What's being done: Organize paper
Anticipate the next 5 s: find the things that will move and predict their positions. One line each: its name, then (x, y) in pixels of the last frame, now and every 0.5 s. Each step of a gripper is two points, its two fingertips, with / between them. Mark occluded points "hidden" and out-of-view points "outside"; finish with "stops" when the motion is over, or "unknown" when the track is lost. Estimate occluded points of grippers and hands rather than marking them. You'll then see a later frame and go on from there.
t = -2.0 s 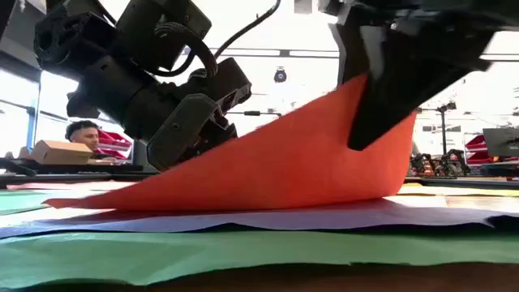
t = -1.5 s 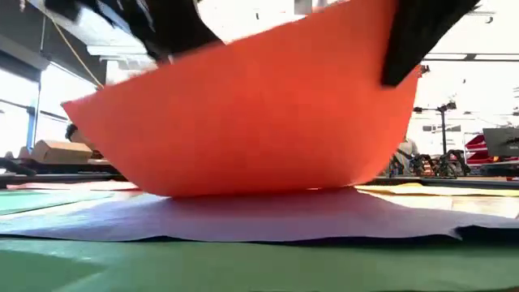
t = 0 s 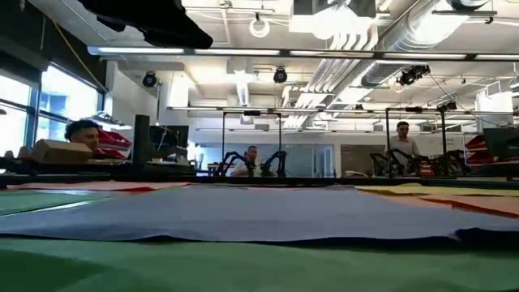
blue paper sheet: (261, 215) (261, 215) (261, 215) (261, 215) (261, 215) (261, 215) (263, 220) (262, 219) (261, 217) (254, 205) (230, 165)
left gripper: (207, 47)/(212, 40) outside outside outside (316, 57)/(323, 47) (323, 108)/(330, 95) (267, 200)/(279, 181) (255, 180)/(266, 164) (262, 156)/(270, 147) (255, 205)/(262, 199) (251, 202)/(257, 197)
right gripper: outside outside outside outside outside (339, 54)/(328, 39) (361, 98)/(352, 88) (381, 119)/(373, 110) (383, 150)/(374, 141) (356, 181)/(348, 171) (325, 156)/(320, 145)

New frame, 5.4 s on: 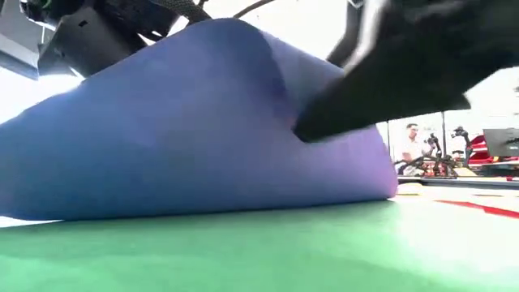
blue paper sheet: (211, 134) (226, 123) (241, 112) (294, 92) (388, 99) (434, 157) (438, 204) stops
green paper sheet: (251, 242) (250, 238) (248, 234) (247, 233) (247, 233) (247, 233) (247, 233) (247, 233) (247, 229) (205, 222) (135, 212)
left gripper: (247, 199)/(254, 195) (244, 160)/(250, 155) (241, 121)/(247, 116) outside (0, 191)/(79, 162) (0, 201)/(73, 172) (0, 213)/(73, 183) (13, 215)/(97, 181) (29, 208)/(87, 196) outside outside
right gripper: (300, 136)/(298, 123) (317, 130)/(315, 119) (334, 124)/(332, 114) (372, 73)/(370, 65) outside outside outside outside (459, 67)/(450, 62) (433, 67)/(421, 62) (390, 67)/(372, 62)

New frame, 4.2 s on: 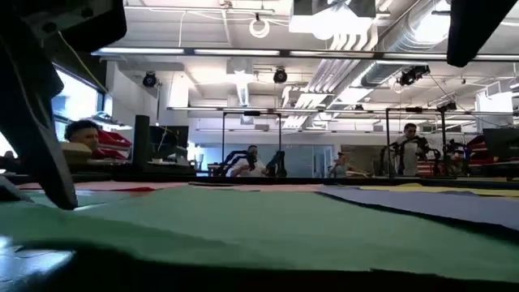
green paper sheet: (247, 227) (177, 218) (107, 209) (50, 201) (49, 200) (49, 200) (50, 201) (52, 203) (45, 202) (41, 201) (38, 201)
right gripper: (459, 67)/(450, 62) (416, 67)/(401, 62) (373, 67)/(352, 62) (311, 76)/(287, 71) (170, 118)/(159, 111) (68, 157)/(60, 147) (35, 216)/(27, 206) (16, 225)/(14, 215) (94, 193)/(86, 187) (134, 198)/(124, 195) (150, 197)/(129, 195)

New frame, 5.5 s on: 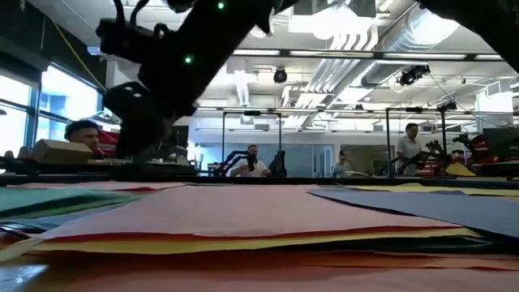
pink paper sheet: (247, 212) (247, 212) (247, 212) (247, 212) (247, 212) (247, 212) (243, 216) (241, 219) stops
left gripper: outside outside outside outside (139, 140)/(154, 131) (23, 199)/(47, 176) (0, 250)/(25, 220) (3, 251)/(53, 217) (7, 240)/(89, 203) (12, 233)/(108, 194) (22, 219)/(107, 183)
right gripper: (139, 164)/(120, 156) (99, 204)/(91, 200) (97, 170)/(89, 165) (113, 36)/(105, 30) (344, 189)/(323, 157) (285, 195)/(274, 184) (253, 218)/(244, 211) (239, 225)/(229, 217) (228, 226)/(217, 218) stops

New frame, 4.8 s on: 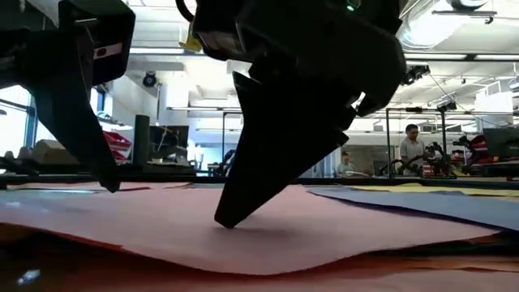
pink paper sheet: (239, 221) (241, 218) (243, 215) (246, 213) (249, 213) (252, 213) (259, 198) (255, 196) (255, 188) (247, 201) (243, 208)
yellow paper sheet: (239, 227) (239, 227) (239, 226) (239, 225) (239, 224) (239, 223) (239, 212) (241, 208) (239, 203) (242, 219) (242, 221)
left gripper: (16, 231)/(114, 191) (30, 200)/(97, 171) (44, 169)/(80, 151) (52, 152)/(69, 141) (36, 192)/(79, 168) (21, 232)/(89, 196) (82, 199)/(137, 152) (102, 154)/(147, 109) (123, 135)/(155, 92) (131, 117)/(160, 79) (142, 206)/(180, 168)
right gripper: (229, 228)/(217, 220) (231, 228)/(219, 220) (233, 227)/(221, 220) (235, 227)/(224, 219) (239, 224)/(228, 217) (243, 221)/(232, 214) (245, 216)/(235, 209) (246, 214)/(235, 207) (246, 214)/(235, 207) (246, 215)/(235, 208) (238, 220)/(228, 213)

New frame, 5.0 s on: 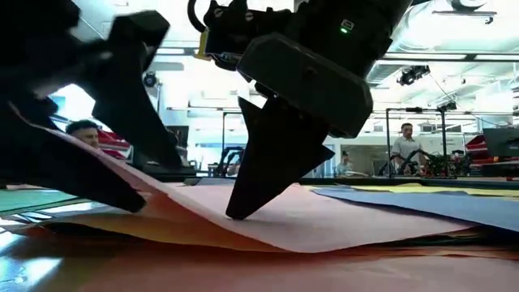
pink paper sheet: (243, 208) (217, 195) (163, 179) (114, 169) (99, 170) (98, 177) (96, 182) (96, 182) (92, 182) (87, 182) (83, 182)
left gripper: (142, 206)/(180, 168) (114, 159)/(130, 145) (96, 136)/(104, 139) (82, 151)/(91, 149) (73, 165)/(82, 157) (59, 168)/(91, 160) (54, 164)/(94, 159) (120, 164)/(134, 161) (139, 168)/(148, 166) (141, 172)/(152, 171) (144, 177)/(156, 175)
right gripper: (238, 220)/(228, 213) (257, 131)/(244, 117) (263, 95)/(250, 81) (256, 111)/(247, 103) (251, 125)/(246, 120) (253, 130)/(248, 126) (265, 135)/(259, 131) (270, 128)/(265, 124) (275, 121)/(270, 117) (281, 115)/(276, 111) (287, 109)/(281, 105)

